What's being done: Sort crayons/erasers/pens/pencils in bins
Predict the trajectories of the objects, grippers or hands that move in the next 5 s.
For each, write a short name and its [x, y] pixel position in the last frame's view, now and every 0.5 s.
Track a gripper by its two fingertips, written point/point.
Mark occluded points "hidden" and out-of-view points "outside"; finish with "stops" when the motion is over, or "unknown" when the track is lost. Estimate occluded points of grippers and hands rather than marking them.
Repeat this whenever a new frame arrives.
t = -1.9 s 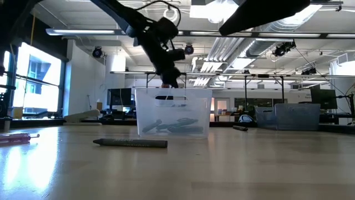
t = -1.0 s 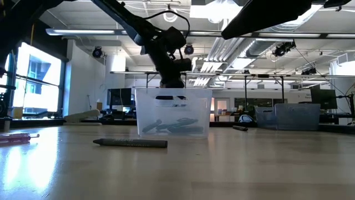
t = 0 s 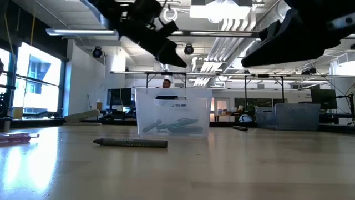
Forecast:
dark crayon: hidden hidden hidden hidden hidden hidden hidden [277, 59] [273, 76] [275, 96] hidden
robot's left gripper: [184, 63]/[184, 63] [160, 36]/[160, 36] [145, 15]/[145, 14] [145, 15]/[145, 15] stops
robot's right gripper: [243, 66]/[243, 66] [259, 42]/[259, 42] outside outside outside outside outside [283, 56]/[283, 57] [278, 78]/[279, 77] [281, 100]/[281, 100] [283, 119]/[284, 118]

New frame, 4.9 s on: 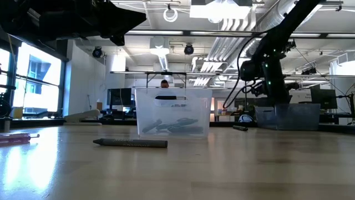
pink pen: [12, 137] [12, 137] [12, 137] [12, 137] [12, 137] [12, 137] [12, 137] [13, 137] [13, 138] [14, 138] [17, 125]
robot's left gripper: [146, 18]/[146, 18] [146, 17]/[146, 17] [146, 17]/[146, 17] [146, 30]/[146, 30] [143, 38]/[143, 38] [137, 38]/[137, 38] [102, 48]/[101, 47] [30, 80]/[25, 74] outside outside outside
robot's right gripper: [282, 117]/[282, 117] [280, 123]/[281, 122] [275, 120]/[278, 119] [254, 78]/[255, 78] [247, 60]/[247, 60] [243, 50]/[243, 50] [243, 52]/[243, 52] [240, 56]/[240, 56] [240, 52]/[240, 52] stops

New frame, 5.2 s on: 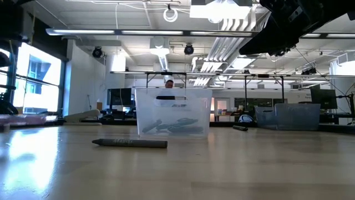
pink pen: [18, 119] [62, 61] [146, 40] [176, 76] [171, 114] [167, 123] [163, 123] [160, 123] [163, 124] stops
clear plastic bin: [174, 113] [174, 113] [174, 113] [174, 113] [173, 113] [171, 113] [171, 113] [171, 113] [179, 113] [183, 113] [183, 113]
robot's left gripper: outside [65, 60]/[65, 59] [157, 35]/[157, 35] [184, 80]/[184, 80] [183, 101]/[184, 100] [185, 93]/[188, 90] [135, 61]/[135, 61] [124, 97]/[124, 97] [145, 95]/[145, 95] [143, 74]/[143, 74] [123, 47]/[123, 47]
robot's right gripper: [240, 52]/[240, 52] [240, 53]/[240, 53] [241, 53]/[241, 53] [241, 54]/[241, 54] [242, 56]/[242, 56] [243, 57]/[243, 57] [251, 70]/[251, 70] [246, 63]/[246, 63] [245, 62]/[245, 62] [248, 60]/[248, 60] [260, 30]/[260, 30]

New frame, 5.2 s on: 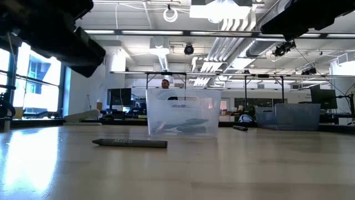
black Madisi crayon: [130, 143] [131, 143] [132, 143] [134, 143] [142, 142] [151, 140] [157, 140] [160, 140] [162, 141] [212, 96] [237, 89]
robot's left gripper: [108, 64]/[108, 64] [110, 125]/[104, 126] [112, 140]/[109, 142] [111, 146]/[111, 146] [118, 139]/[118, 139] [128, 140]/[128, 140] [135, 141]/[135, 141] [138, 127]/[136, 127] [139, 43]/[133, 34] [129, 46]/[129, 45] [126, 48]/[126, 47]
robot's right gripper: [262, 30]/[262, 30] [262, 29]/[262, 29] [260, 21]/[260, 21] [245, 46]/[239, 51] [199, 120]/[196, 119] [179, 148]/[180, 144] [183, 153]/[184, 152] [184, 151]/[184, 151] [191, 148]/[191, 148] [236, 99]/[235, 99] [261, 46]/[261, 46]

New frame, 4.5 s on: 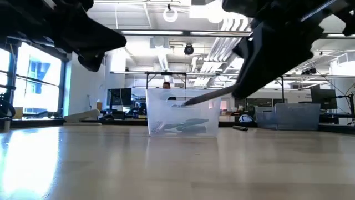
black Madisi crayon: [212, 96] [237, 89] [262, 81] [277, 77] hidden hidden hidden hidden hidden hidden hidden
robot's right gripper: [236, 99]/[235, 99] [261, 46]/[261, 46] [274, 69]/[275, 69] [279, 86]/[279, 86] [277, 110]/[277, 110] [281, 122]/[283, 121] [278, 108]/[283, 105] [255, 87]/[255, 87] [241, 108]/[246, 108] [237, 129]/[243, 129] [239, 130]/[239, 130]

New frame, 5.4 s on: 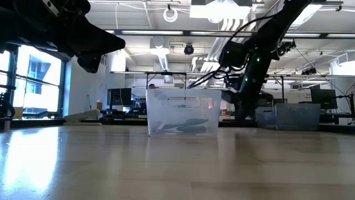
black pen: [237, 122] [225, 96] [212, 79] [196, 96] [187, 100] [187, 83] [187, 67] [191, 63] [189, 81] [184, 95] [181, 109]
robot's right gripper: [237, 122]/[239, 121] [233, 91]/[234, 91] [209, 76]/[210, 76] [183, 93]/[183, 93] [183, 106]/[183, 106] [184, 102]/[184, 102] [189, 70]/[189, 70] [194, 65]/[194, 65] [182, 74]/[183, 75] [182, 95]/[184, 96] [181, 100]/[183, 101]

